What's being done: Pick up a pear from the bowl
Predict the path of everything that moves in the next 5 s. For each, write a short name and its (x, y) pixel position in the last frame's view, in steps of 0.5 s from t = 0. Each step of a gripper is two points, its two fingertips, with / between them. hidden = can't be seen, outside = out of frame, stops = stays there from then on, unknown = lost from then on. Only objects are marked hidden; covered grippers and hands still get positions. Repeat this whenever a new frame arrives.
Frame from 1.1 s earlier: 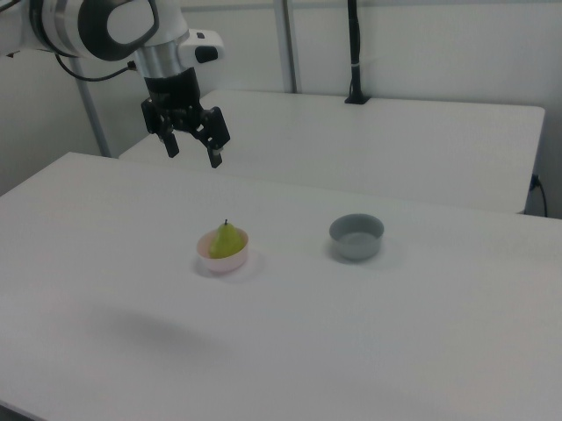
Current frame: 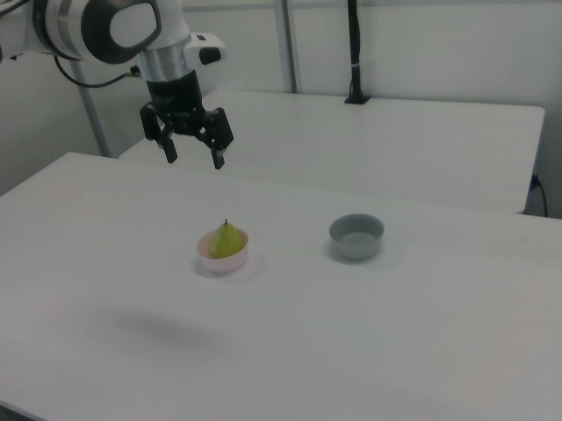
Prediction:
green pear: (226, 243) (226, 243) (226, 243) (226, 243) (226, 243) (226, 242) (228, 239) (245, 219) (267, 211) (302, 233) (333, 256)
gripper: (219, 166)/(176, 161) (241, 187)/(198, 188) (244, 215)/(206, 215) (249, 229)/(213, 229) (242, 239)/(206, 239) (239, 243)/(213, 243) (238, 237)/(212, 237) (237, 210)/(210, 210) (283, 205)/(252, 207) (314, 233)/(281, 232) (354, 259)/(321, 259)

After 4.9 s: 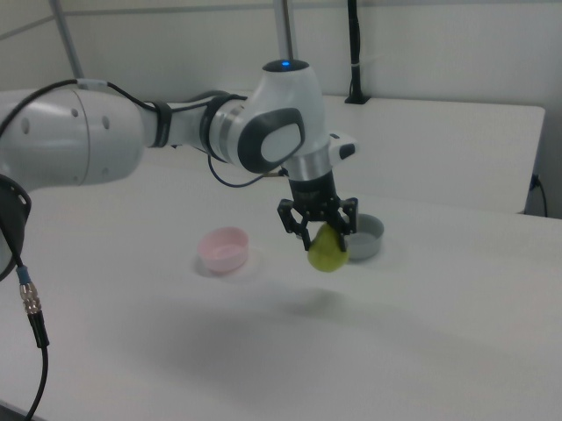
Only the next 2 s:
green pear: (328, 248) (347, 278) (354, 288) stops
gripper: (344, 249)/(311, 249) (368, 281)/(336, 280) (370, 288)/(337, 288) (374, 255)/(328, 254) (297, 181)/(248, 178)

